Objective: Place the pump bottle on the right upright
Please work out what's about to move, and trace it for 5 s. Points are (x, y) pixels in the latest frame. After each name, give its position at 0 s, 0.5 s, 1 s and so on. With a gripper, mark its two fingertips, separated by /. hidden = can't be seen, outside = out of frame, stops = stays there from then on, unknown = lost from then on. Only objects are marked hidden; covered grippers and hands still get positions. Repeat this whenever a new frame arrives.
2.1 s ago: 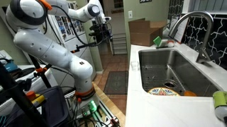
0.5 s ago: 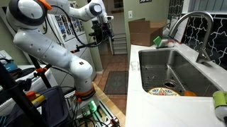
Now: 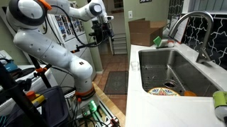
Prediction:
gripper: (113, 41)/(108, 41) (113, 41)/(108, 41) (113, 41)/(108, 41) (119, 44)/(116, 42) (122, 51)/(122, 47) (123, 50)/(124, 47) (137, 58)/(142, 53) (143, 67)/(151, 61) (143, 66)/(153, 61) (156, 76)/(170, 73) (165, 90)/(185, 91)

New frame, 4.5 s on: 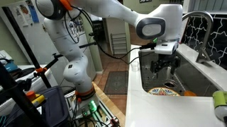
green pump bottle: (221, 105) (221, 105) (221, 105) (221, 105) (221, 105) hidden hidden hidden (221, 106) (221, 108) (223, 110)
gripper: (157, 77)/(171, 74) (165, 90)/(185, 91) (172, 92)/(194, 91) (187, 108)/(216, 106) (189, 109)/(220, 108) (206, 112)/outside (213, 123)/outside outside outside outside outside

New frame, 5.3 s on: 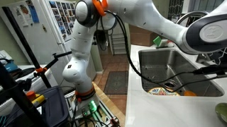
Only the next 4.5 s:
green pump bottle: (223, 111) (224, 110) (225, 110) (225, 109) (225, 107) (224, 105) (224, 103) stops
gripper: outside outside outside outside outside outside outside (225, 71)/outside (213, 71)/(217, 58) (209, 70)/(209, 57)

